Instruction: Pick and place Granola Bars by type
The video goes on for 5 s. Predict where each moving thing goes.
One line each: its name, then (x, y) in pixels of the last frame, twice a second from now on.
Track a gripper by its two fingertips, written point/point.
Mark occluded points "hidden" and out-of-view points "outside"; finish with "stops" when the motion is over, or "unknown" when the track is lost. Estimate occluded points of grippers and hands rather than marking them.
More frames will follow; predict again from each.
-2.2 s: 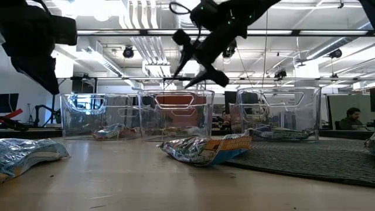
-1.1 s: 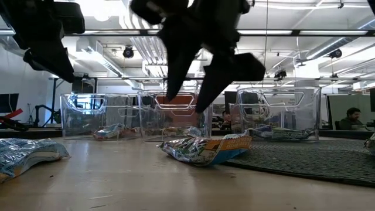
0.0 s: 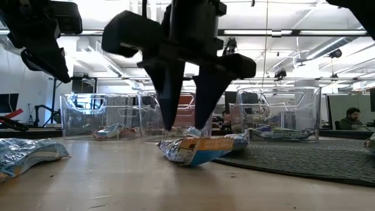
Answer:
orange and blue granola bar: (196, 151) (196, 151) (195, 149) (176, 68) (172, 91) (174, 126) (177, 133) stops
blue and white granola bar: (226, 142) (226, 142) (221, 142) (220, 142) (220, 142) (220, 142) (220, 142) (223, 142) (209, 109) (185, 54) (179, 82)
red and blue granola bar: (371, 145) (371, 145) (366, 147) (363, 148) stops
robot's left gripper: (68, 77)/(66, 69) (69, 77)/(67, 69) (71, 77)/(70, 69) (73, 76)/(72, 69) (78, 74)/(78, 67) (78, 75)/(78, 67) (78, 74)/(78, 67) (75, 74)/(75, 66) (72, 75)/(70, 67) (72, 78)/(70, 71) (70, 87)/(69, 79)
robot's right gripper: (169, 124)/(197, 125) (166, 144)/(196, 145) (169, 153)/(188, 153) (152, 74)/(159, 77) (175, 68)/(182, 71) (167, 70)/(182, 74) (196, 60)/(224, 67) (200, 129)/(233, 132) (216, 147)/(242, 147) (179, 67)/(184, 69) (178, 78)/(184, 79)

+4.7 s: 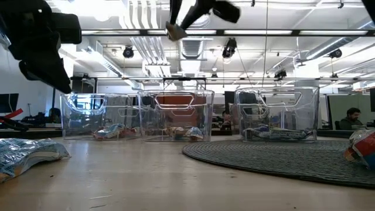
blue and white granola bar: (175, 32) (181, 116) (182, 133) stops
robot's left gripper: (69, 87)/(68, 80) (69, 87)/(69, 79) (75, 82)/(74, 74) (76, 47)/(71, 28) outside (2, 15)/outside (34, 62)/outside (57, 111)/(13, 112) (83, 119)/(47, 120) (66, 123)/(27, 126) (60, 131)/(9, 135)
robot's right gripper: (170, 38)/(175, 41) (177, 87)/(187, 90) (200, 40)/(205, 45) (273, 18)/(265, 26) outside/(298, 15) outside/(327, 16) outside/(341, 13) outside/(342, 14) outside/(342, 14) outside/(337, 15) outside/(335, 15)

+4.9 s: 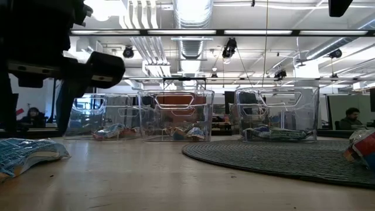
light blue and orange granola bar: (25, 158) (25, 158) (25, 158) (26, 156) (48, 105) (163, 44) (174, 75) (171, 106) (172, 129) stops
robot's left gripper: (60, 129)/(17, 133) (68, 127)/outside (69, 152)/outside (64, 156)/(26, 161) (51, 138)/(31, 132) (162, 35)/(158, 22) (163, 84)/(168, 79) (163, 94)/(168, 90) (169, 72)/(175, 62) (151, 30)/(152, 14) (136, 16)/outside
robot's right gripper: outside/(336, 15) outside/(334, 18) outside/(334, 21) outside/(334, 21) outside/(321, 21) outside/(328, 2) (288, 9)/(319, 20) (284, 13)/(311, 23) (320, 8)/(317, 23) outside/(304, 55) outside/(335, 129)

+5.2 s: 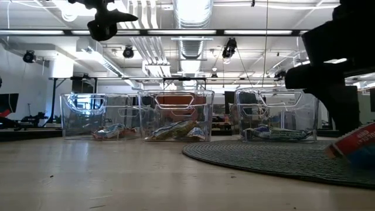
red and blue granola bar: (357, 146) (360, 147) (366, 132) (245, 50) (179, 42) (171, 54) (172, 56) (174, 59) (175, 61) (173, 60) (172, 59)
round dark woven placemat: (292, 161) (294, 161) (301, 162) stops
clear plastic bin: (277, 114) (278, 114) (285, 114) stops
robot's left gripper: (136, 17)/outside (137, 20)/(137, 2) (136, 22)/(136, 4) (135, 19)/(135, 1) (125, 27)/(129, 11) (139, 40)/(146, 25) (148, 51)/(155, 36) (155, 56)/(163, 42) (155, 59)/(163, 46) (164, 64)/(172, 51) (165, 63)/(172, 50)
robot's right gripper: outside/(356, 150) outside/(334, 156) outside (263, 68)/(259, 72) (182, 51)/(186, 55) (176, 62)/(180, 65) (178, 67)/(182, 68) (180, 68)/(184, 69) (182, 69)/(186, 70) (179, 67)/(183, 68) (179, 66)/(183, 68)

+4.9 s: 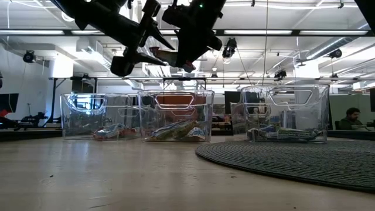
red and blue granola bar: (172, 59) (172, 59) (168, 55) (126, 59) (101, 86) (97, 120) (95, 125) (94, 129) stops
robot's left gripper: (165, 63)/(172, 50) (165, 62)/(170, 52) (162, 55)/(165, 49) (125, 56)/(129, 53) (100, 81)/(104, 81) (100, 71)/(105, 74) (102, 69)/(107, 70) (110, 61)/(113, 56) (108, 23)/(105, 9) outside (78, 5)/outside
robot's right gripper: (179, 66)/(183, 68) (178, 66)/(183, 67) (176, 60)/(182, 63) (186, 50)/(198, 55) (185, 54)/(198, 58) (186, 55)/(199, 59) (187, 58)/(199, 61) (180, 46)/(193, 51) (175, 19)/(185, 37) outside outside

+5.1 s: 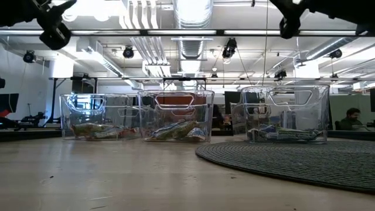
robot's left gripper: (79, 7)/outside (84, 52)/(77, 38) (88, 55)/(81, 42) (89, 53)/(82, 41) (89, 54)/(82, 41) (89, 55)/(83, 42) (89, 54)/(82, 42) (88, 54)/(81, 41) (87, 55)/(80, 43) (95, 57)/(90, 53) (95, 56)/(90, 52)
robot's right gripper: outside outside/(282, 6) (294, 45)/(283, 65) (297, 31)/(285, 52) (305, 16)/(291, 39) (306, 36)/(294, 56) (306, 38)/(294, 58) (305, 41)/(294, 62) stops

